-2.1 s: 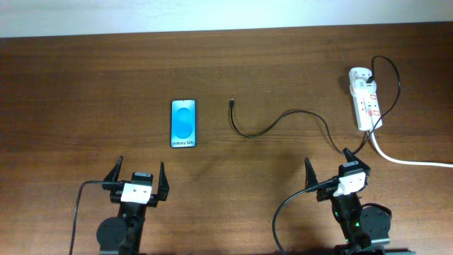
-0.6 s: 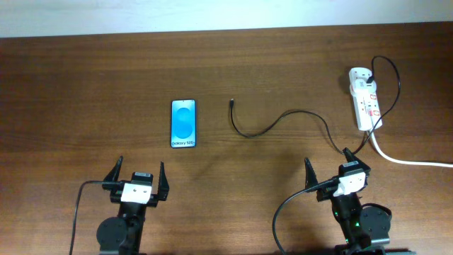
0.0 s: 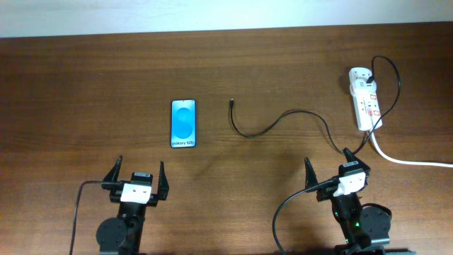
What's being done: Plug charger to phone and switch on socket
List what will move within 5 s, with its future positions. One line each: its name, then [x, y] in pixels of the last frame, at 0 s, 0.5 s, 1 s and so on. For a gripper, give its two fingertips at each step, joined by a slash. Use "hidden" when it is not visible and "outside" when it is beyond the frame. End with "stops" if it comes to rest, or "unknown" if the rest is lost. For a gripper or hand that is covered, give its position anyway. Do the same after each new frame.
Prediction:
robot's left gripper: [121, 158]/[160, 163] [121, 164]/[159, 169] [120, 126]/[159, 133] [155, 83]/[188, 92] [167, 87]/[197, 92] [165, 108]/[197, 104] [168, 111]/[199, 108] [168, 108]/[199, 104] [167, 115]/[197, 113] stops

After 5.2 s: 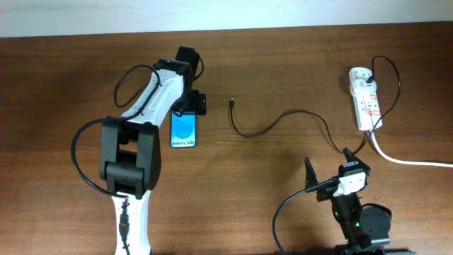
blue-screen smartphone: [183, 123] [183, 123] [184, 124] [184, 124] [184, 124] [184, 124] [184, 124] [185, 123] [184, 121] [185, 98] [183, 94]
robot's left gripper: [166, 114]/[197, 114] [168, 117]/[198, 117] [172, 118]/[200, 119] [171, 123]/[200, 121] [171, 124]/[200, 124] [173, 125]/[198, 124] [174, 124]/[198, 124] [174, 124]/[197, 123] [173, 121]/[197, 120] [172, 97]/[197, 96] [174, 96]/[195, 84]

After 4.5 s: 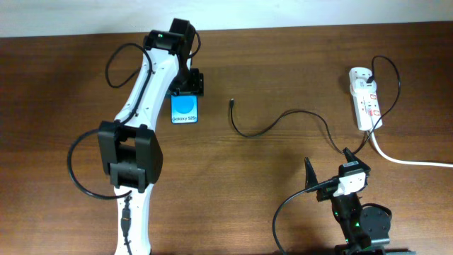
blue-screen smartphone: [185, 98] [183, 94] [191, 92] [198, 90] [199, 91] [200, 91] [207, 94] [213, 97] [218, 99] [224, 102] [228, 106]
robot's left gripper: [172, 97]/[197, 96] [174, 96]/[195, 84] [183, 98]/[200, 79] [195, 98]/[207, 74] [196, 104]/[207, 79] [200, 103]/[210, 76] [199, 107]/[211, 83] [209, 109]/[223, 87] [209, 111]/[223, 88] [224, 115]/[239, 93] [228, 119]/[243, 96]
robot's right gripper: [307, 158]/[344, 149] [307, 158]/[344, 149] [303, 159]/[340, 147] [296, 165]/[327, 153] [294, 149]/[324, 142] [274, 156]/[296, 149] [274, 135]/[291, 134] [248, 115]/[269, 118] [235, 104]/[259, 110] [233, 107]/[252, 113] [237, 107]/[250, 111]

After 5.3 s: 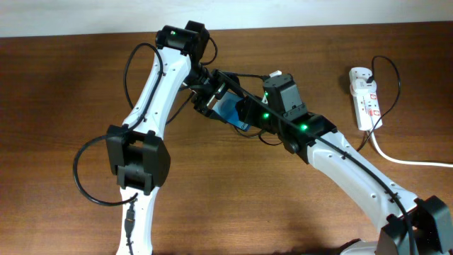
blue-screen smartphone: [229, 108] [229, 108] [229, 108] [229, 107] [232, 117] [250, 100] [270, 78] [276, 71] [276, 63] [273, 55] [278, 53]
robot's left gripper: [227, 120]/[243, 98] [227, 121]/[243, 98] [227, 121]/[243, 98] [226, 120]/[241, 98] [230, 115]/[239, 102] [229, 102]/[238, 86] [246, 68]/[254, 45] [241, 79]/[249, 53] [235, 80]/[246, 67] [244, 62]/[257, 51] [221, 57]/[231, 39]
robot's right gripper: [237, 105]/[248, 109] [237, 106]/[247, 109] [234, 108]/[244, 111] [234, 107]/[238, 109] [233, 111]/[233, 112] [251, 108]/[252, 108] [278, 74]/[279, 74] [299, 65]/[299, 65] [289, 60]/[289, 60] [279, 51]/[279, 52] [293, 49]/[293, 50]

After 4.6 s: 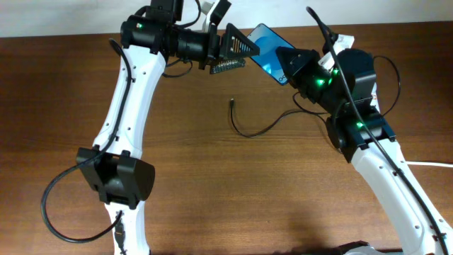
blue-screen smartphone: [273, 54] [280, 53] [263, 51] [252, 47] [255, 41] [257, 35] [257, 34] [258, 33] [259, 33] [262, 31] [265, 29]
robot's left gripper: [244, 62]/[257, 49] [216, 59]/[223, 40] [229, 58]/[235, 39] [246, 51]/[254, 26] [253, 39]/[258, 19] [263, 37]/[266, 29] [263, 34]/[265, 28] [263, 34]/[265, 29] [259, 31]/[262, 21] [255, 28]/[257, 20] [262, 28]/[263, 23]
robot's right gripper: [280, 51]/[280, 51] [293, 49]/[293, 50] [267, 49]/[268, 49] [260, 45]/[260, 45] [264, 41]/[264, 41] [262, 36]/[262, 37] [263, 35]/[263, 36] [263, 35]/[263, 36] [267, 32]/[267, 33] [274, 29]/[274, 29] [271, 30]/[271, 31]

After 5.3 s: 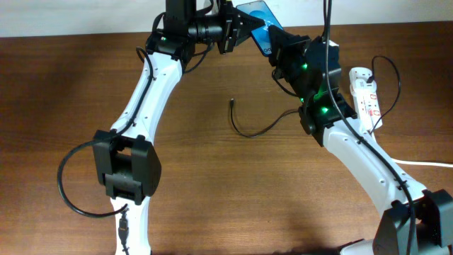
blue-screen smartphone: [263, 28] [258, 27] [214, 46] [183, 43] [180, 44] [180, 45] [176, 45] [163, 46] [157, 46] [159, 47] [168, 47]
robot's left gripper: [262, 25]/[262, 24] [255, 22]/[255, 21] [213, 42]/[213, 42] [182, 39]/[182, 38] [178, 41]/[178, 40] [178, 42]/[178, 41] [174, 41]/[174, 40] [155, 41]/[155, 40] [156, 43]/[156, 42] [156, 44]/[156, 43] [167, 43]/[167, 43]
robot's right gripper: [270, 30]/[270, 31] [271, 24]/[269, 50] [300, 66]/[315, 91] [286, 88]/[300, 100] [253, 95]/[262, 98] [237, 109]/[246, 111] [230, 106]/[237, 108] [229, 106]/[235, 108] [224, 109]/[229, 110] [227, 116]/[228, 116] [249, 98]/[249, 98]

